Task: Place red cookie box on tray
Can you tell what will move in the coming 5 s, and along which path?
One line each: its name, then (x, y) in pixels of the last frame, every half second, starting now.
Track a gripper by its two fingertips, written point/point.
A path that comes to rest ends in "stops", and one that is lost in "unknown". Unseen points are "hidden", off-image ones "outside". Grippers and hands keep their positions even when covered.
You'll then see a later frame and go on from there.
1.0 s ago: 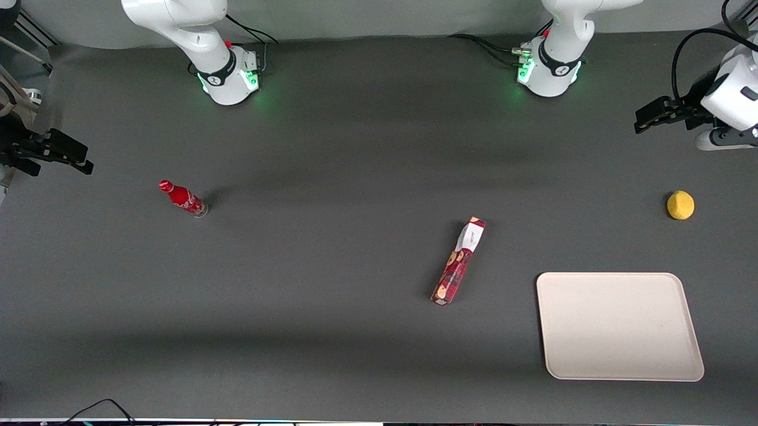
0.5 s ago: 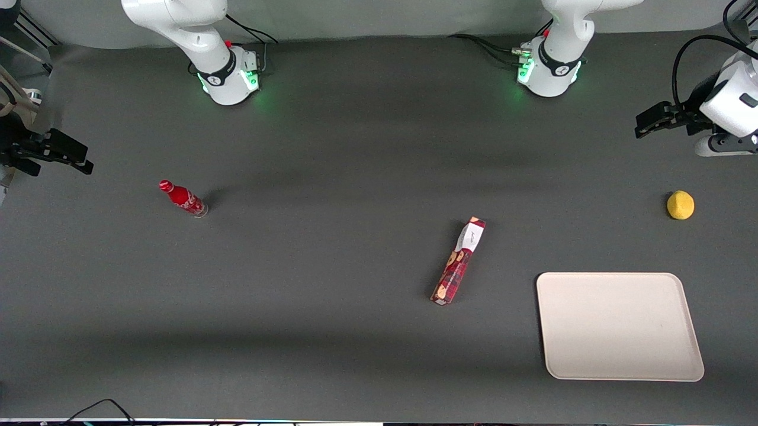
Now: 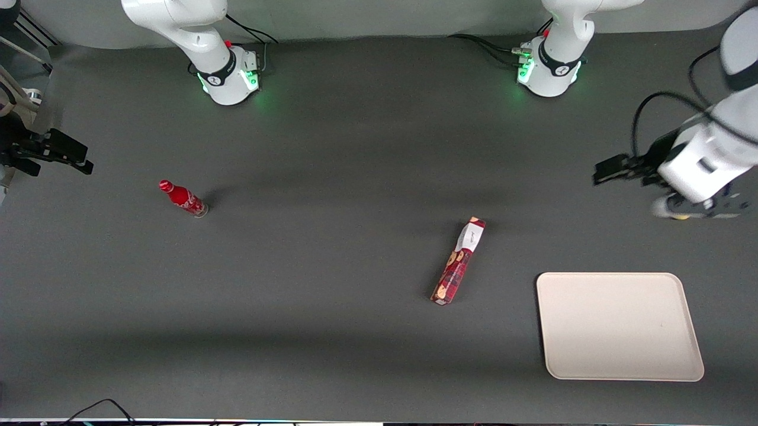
red cookie box: (458, 260) (458, 260) (458, 260) (462, 261) (497, 265) (603, 265) (661, 284) (702, 311) (699, 315) (694, 319) (689, 323)
gripper: (597, 180)/(642, 181) (471, 229)/(508, 229) (448, 259)/(480, 259) (452, 257)/(464, 257) (491, 261)/(493, 261) (585, 256)/(588, 255) (711, 272)/(714, 272) (700, 304)/(703, 305) (682, 316)/(695, 316) (722, 286)/outside (734, 203)/outside

